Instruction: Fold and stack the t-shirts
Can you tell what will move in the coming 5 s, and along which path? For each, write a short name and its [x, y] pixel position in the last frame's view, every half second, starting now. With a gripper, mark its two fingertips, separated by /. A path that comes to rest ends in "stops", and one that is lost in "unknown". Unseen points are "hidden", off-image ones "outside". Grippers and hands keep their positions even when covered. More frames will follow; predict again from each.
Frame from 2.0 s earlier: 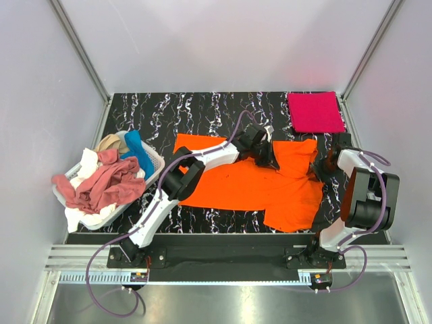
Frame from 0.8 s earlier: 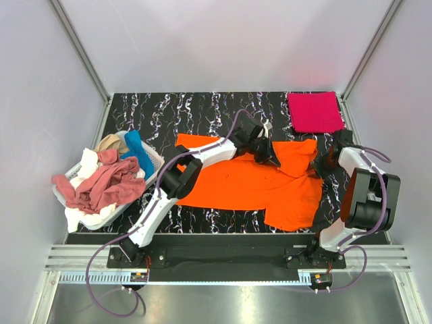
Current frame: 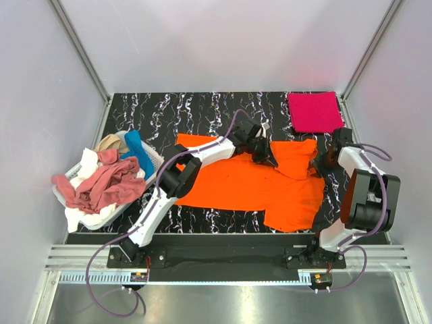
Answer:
robot's left gripper: [277, 164]/[277, 164] [277, 164]/[277, 164] [277, 164]/[277, 164] [277, 165]/[277, 165] [274, 168]/[274, 168] [271, 172]/[271, 172] [259, 167]/[264, 167] [224, 137]/[230, 136] [218, 147]/[225, 145] [214, 143]/[222, 141] [186, 195]/[197, 196]
robot's right gripper: [309, 169]/[311, 174] [305, 171]/[308, 177] [304, 174]/[306, 178] [308, 172]/[308, 172] [311, 170]/[311, 170] [309, 182]/[309, 182] [311, 172]/[314, 178] [316, 147]/[321, 152] [318, 151]/[320, 154] [321, 138]/[325, 142] [321, 152]/[324, 158]

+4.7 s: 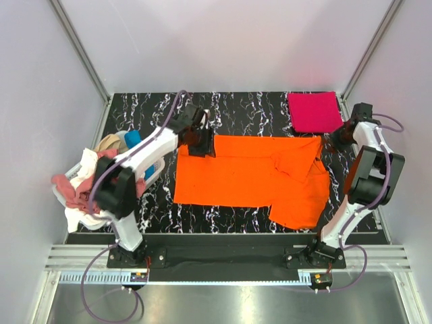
orange t-shirt: [256, 177] [256, 177] [256, 177] [256, 177] [257, 177] [258, 176] [258, 172] [257, 164] [256, 162] stops
robot's left gripper: [205, 157]/[215, 156] [176, 202]/[188, 203] [178, 202]/[181, 202] [182, 193]/[182, 193] [186, 190]/[186, 190] [186, 190]/[186, 190] [188, 178]/[188, 178] [186, 166]/[186, 166] stops
robot's right gripper: [322, 145]/[326, 150] [313, 158]/[317, 164] [318, 167]/[322, 174] [321, 194]/[324, 201] [319, 199]/[322, 205] [321, 200]/[321, 200] [325, 185]/[325, 185] [322, 170]/[322, 170] [319, 157]/[322, 161] [314, 182]/[318, 189] [311, 191]/[315, 198]

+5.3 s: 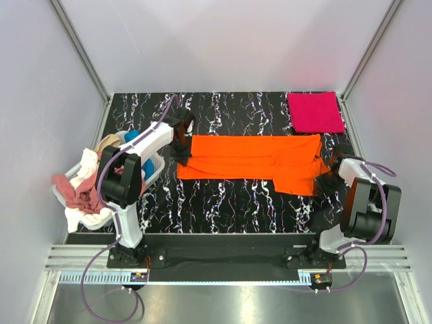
orange t-shirt: [256, 161] [254, 159] [252, 158] [250, 157] [250, 157] [250, 157] [250, 157] [250, 157] [250, 157] [249, 159] [245, 166]
robot's left gripper: [186, 165]/[186, 165] [186, 163]/[186, 163] [182, 160]/[182, 160] [178, 160]/[180, 160] [174, 148]/[181, 148] [217, 151]/[226, 150] [248, 152]/[257, 150] [221, 156]/[231, 154] [223, 157]/[233, 155] [207, 169]/[217, 167] [205, 175]/[216, 172]
robot's right gripper: [315, 193]/[315, 193] [325, 157]/[325, 157] [316, 147]/[316, 147] [313, 142]/[313, 142] [309, 141]/[309, 141] [304, 136]/[304, 136] [297, 135]/[297, 135] [291, 135]/[298, 141] [289, 149]/[293, 152] [287, 162]/[287, 162] [275, 158]/[275, 158]

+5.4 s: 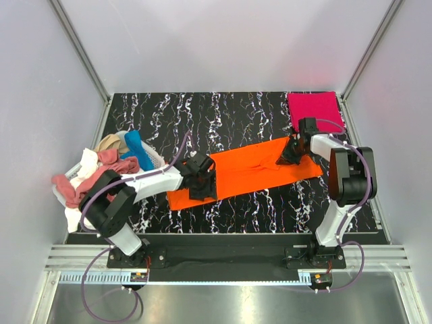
orange t-shirt: [242, 172] [241, 172] [241, 172] [232, 173] [225, 164] [222, 161] [225, 164] [228, 168] [230, 169] [233, 169] [234, 169]
robot's left gripper: [204, 199]/[216, 198] [209, 176]/[222, 175] [189, 206]/[203, 206] [192, 221]/[206, 220] [200, 211]/[214, 211] [196, 210]/[202, 211] [209, 217]/[212, 217] [230, 226]/[233, 227] [236, 226]/[239, 227] [259, 219]/[264, 222] [253, 194]/[258, 195]
robot's right gripper: [277, 163]/[277, 163] [284, 159]/[284, 159] [282, 157]/[283, 157] [270, 150]/[270, 150] [249, 134]/[250, 134] [238, 113]/[239, 114] [250, 103]/[253, 105] [268, 115]/[269, 115] [264, 109]/[264, 109] [266, 103]/[268, 105] [281, 89]/[283, 90]

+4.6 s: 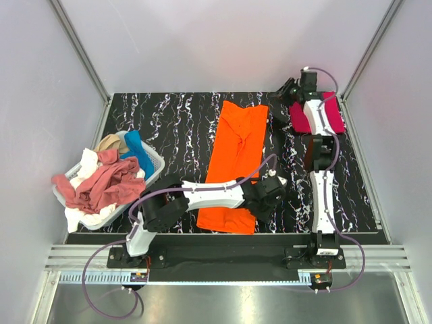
orange t-shirt: [234, 169] [234, 169] [234, 169] [236, 165] [238, 161] [238, 159] [238, 159] [239, 160] [240, 160] [239, 150] [239, 143]
robot's left gripper: [265, 218]/[269, 220] [219, 168]/[224, 169] [187, 195]/[195, 195] [193, 210]/[202, 209] [202, 213]/[212, 212] [208, 216]/[209, 216] [205, 215]/[214, 214] [211, 216]/[211, 216] [216, 215]/[216, 215] [222, 181]/[222, 181] [220, 153]/[220, 153]
robot's right gripper: [272, 95]/[275, 98] [260, 116]/[260, 116] [253, 159]/[254, 160] [254, 147]/[255, 147] [261, 180]/[270, 184] [260, 213]/[269, 219] [263, 216]/[263, 216] [263, 215]/[263, 215] [268, 210]/[268, 210] [259, 178]/[259, 178] [260, 149]/[260, 149]

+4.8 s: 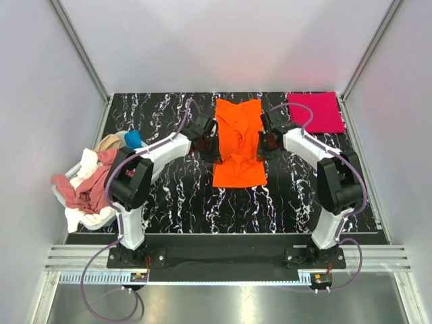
orange t-shirt: [239, 145] [240, 139] stops
robot's left gripper: [221, 162]/[221, 162] [217, 145]/[217, 145] [217, 136]/[217, 136] [213, 132]/[216, 131] [215, 134]/[222, 132] [213, 160]/[220, 159] [215, 158]/[223, 157] [222, 179]/[228, 178] [211, 172]/[221, 171] [212, 175]/[221, 172] [217, 174]/[217, 174]
robot's right gripper: [259, 159]/[259, 159] [262, 139]/[262, 139] [261, 132]/[261, 132] [258, 126]/[264, 128] [260, 132]/[263, 133] [263, 167]/[265, 168] [262, 162]/[262, 162] [257, 180]/[258, 180] [260, 174]/[265, 177] [261, 172]/[266, 175] [263, 171]/[263, 171]

